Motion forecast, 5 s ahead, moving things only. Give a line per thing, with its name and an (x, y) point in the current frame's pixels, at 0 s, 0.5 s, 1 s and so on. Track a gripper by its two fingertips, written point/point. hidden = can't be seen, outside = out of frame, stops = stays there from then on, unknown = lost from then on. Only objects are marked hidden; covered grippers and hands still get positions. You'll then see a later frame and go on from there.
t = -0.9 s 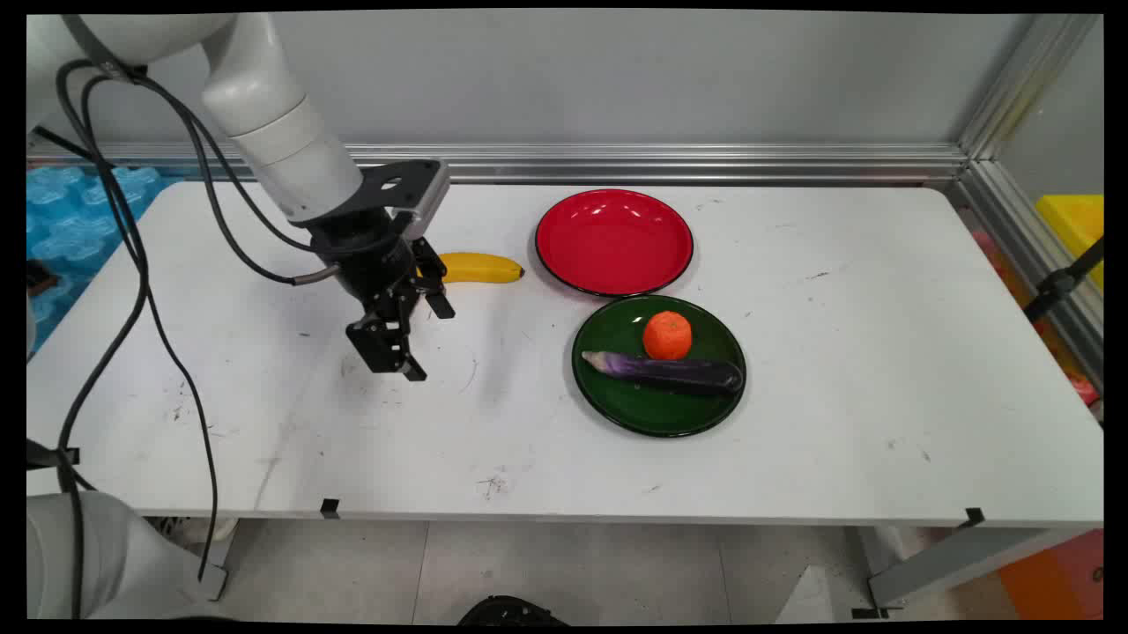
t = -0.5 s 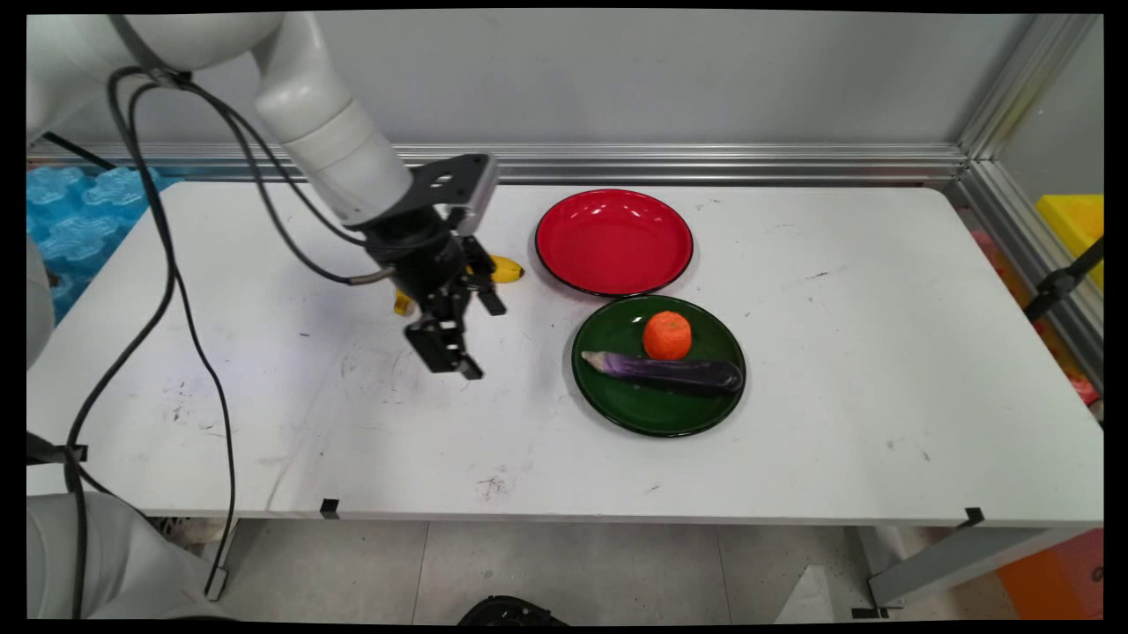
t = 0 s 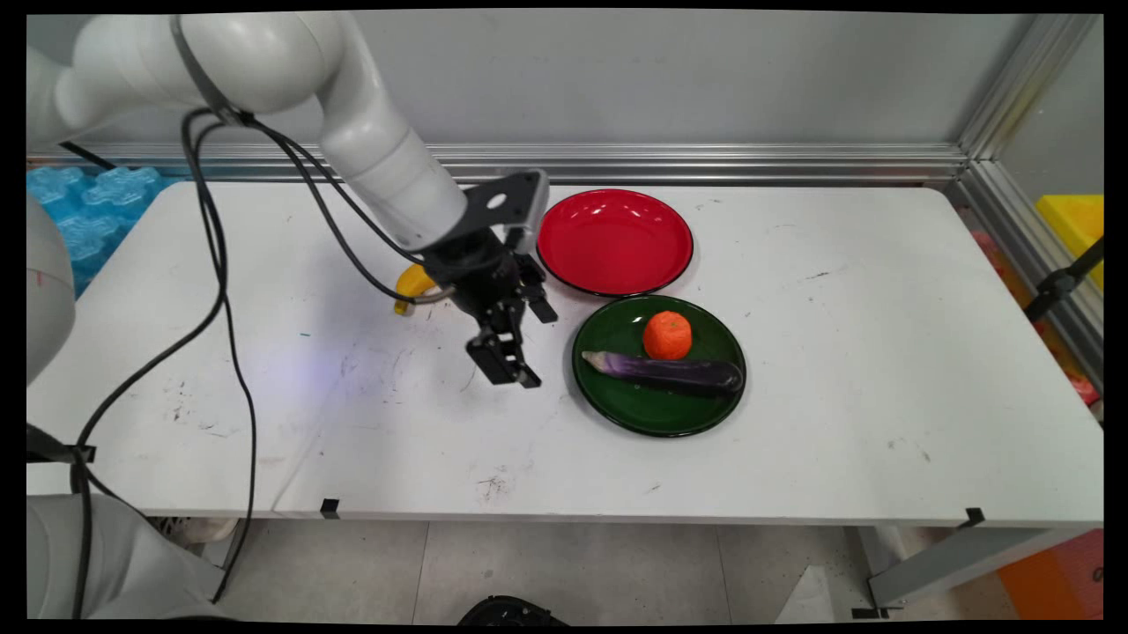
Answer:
purple eggplant: (666, 373) (666, 373) (666, 373) (666, 373) (667, 374) (676, 371) (689, 346) (685, 301) (654, 257) (627, 229) (621, 228)
robot gripper: (532, 382)/(550, 317) (575, 392)/(586, 329) (595, 395)/(605, 336) (613, 398)/(622, 343) (631, 396)/(637, 353) (641, 382)/(645, 358) (651, 358)/(653, 335) (646, 313)/(648, 292) (617, 266)/(620, 247) (594, 238)/(597, 219) (589, 237)/(596, 213)

